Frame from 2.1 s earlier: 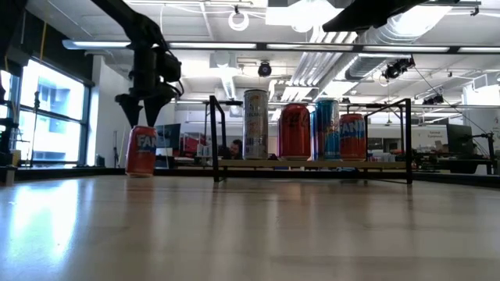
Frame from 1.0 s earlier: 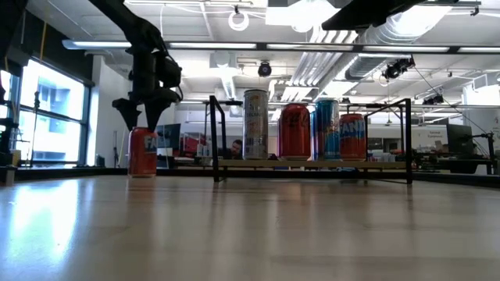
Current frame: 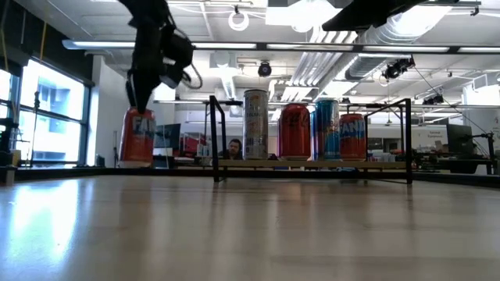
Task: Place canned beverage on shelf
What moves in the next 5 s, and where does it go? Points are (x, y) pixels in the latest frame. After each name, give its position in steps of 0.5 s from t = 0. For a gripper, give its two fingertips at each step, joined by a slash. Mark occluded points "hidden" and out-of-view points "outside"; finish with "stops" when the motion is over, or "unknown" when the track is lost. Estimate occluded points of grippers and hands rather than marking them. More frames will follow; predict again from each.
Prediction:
red Fanta can: (137, 138) (198, 138) (259, 137) (281, 139) (278, 142) (274, 145) (273, 147) (273, 147) (272, 146) (270, 144) (314, 130)
robot's left gripper: (137, 118)/(141, 114) (181, 98)/(176, 90) (252, 106)/(244, 101) (270, 119)/(263, 115) (271, 119)/(261, 114) (267, 98)/(258, 92) (237, 85)/(228, 69) (197, 90)/(189, 73) (185, 81)/(174, 59) stops
robot's right gripper: (322, 35)/(322, 35) (334, 50)/(334, 50) (349, 48)/(349, 48) (354, 48)/(354, 48) (355, 51)/(355, 51) (357, 57)/(357, 57) (346, 77)/(344, 78) (286, 101)/(294, 109) (259, 119)/(265, 126) (255, 125)/(260, 128) (322, 63)/(335, 68)

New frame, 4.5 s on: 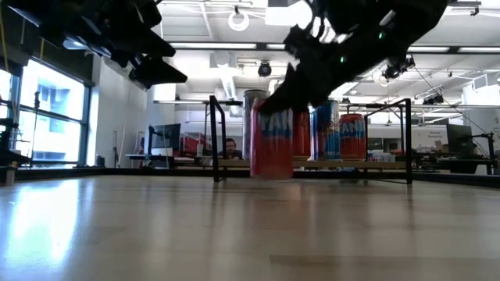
red Fanta can: (272, 139) (317, 130) (363, 121) (364, 124) (359, 127) (357, 132) (355, 134) (354, 134) (353, 134) (354, 134) (359, 133)
robot's right gripper: (256, 122)/(261, 126) (328, 61)/(342, 66) (357, 101)/(373, 101) (351, 115)/(366, 117) (346, 119)/(361, 120) (342, 122)/(354, 122) (340, 127)/(353, 126) (337, 126)/(355, 126) (342, 119)/(356, 120) (343, 118)/(355, 119) (350, 117)/(362, 118)

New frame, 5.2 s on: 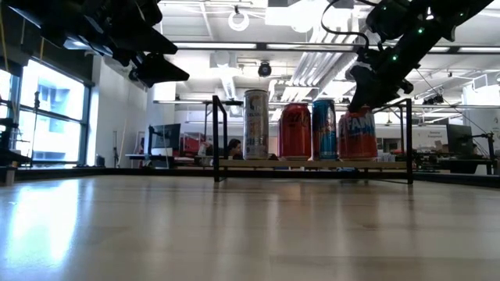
robot's left gripper: (188, 77)/(177, 53) (188, 77)/(177, 52) (192, 77)/(189, 64) (179, 76)/(179, 75) (162, 81)/(162, 81) (159, 81)/(159, 81) (147, 78)/(147, 78) (137, 70)/(137, 70) (140, 69)/(140, 69) stops
robot's right gripper: (350, 117)/(362, 118) (354, 109)/(368, 110) (342, 81)/(346, 82) (334, 83)/(334, 83) (366, 87)/(366, 87) (378, 93)/(378, 93) (376, 97)/(376, 97) (378, 88)/(378, 88) (378, 93)/(378, 93) stops

